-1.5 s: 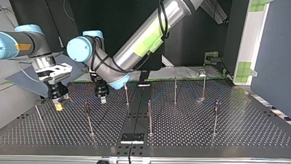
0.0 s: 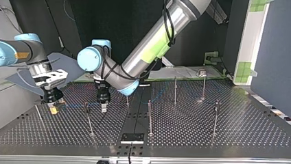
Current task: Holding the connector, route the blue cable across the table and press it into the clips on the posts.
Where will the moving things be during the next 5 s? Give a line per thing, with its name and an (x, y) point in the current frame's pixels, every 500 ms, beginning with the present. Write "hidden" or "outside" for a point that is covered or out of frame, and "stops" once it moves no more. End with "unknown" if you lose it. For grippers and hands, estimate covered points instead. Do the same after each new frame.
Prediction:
robot's left gripper: (103, 108) (103, 101) (95, 100) (103, 104) (115, 104) (122, 98) (114, 81) (115, 68) (125, 62) (142, 61) (148, 52)

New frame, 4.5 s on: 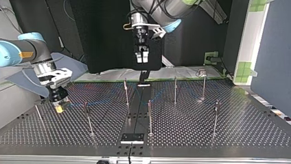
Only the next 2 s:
robot's left gripper: (142, 61) (148, 52) (160, 45) (169, 42) (169, 42)

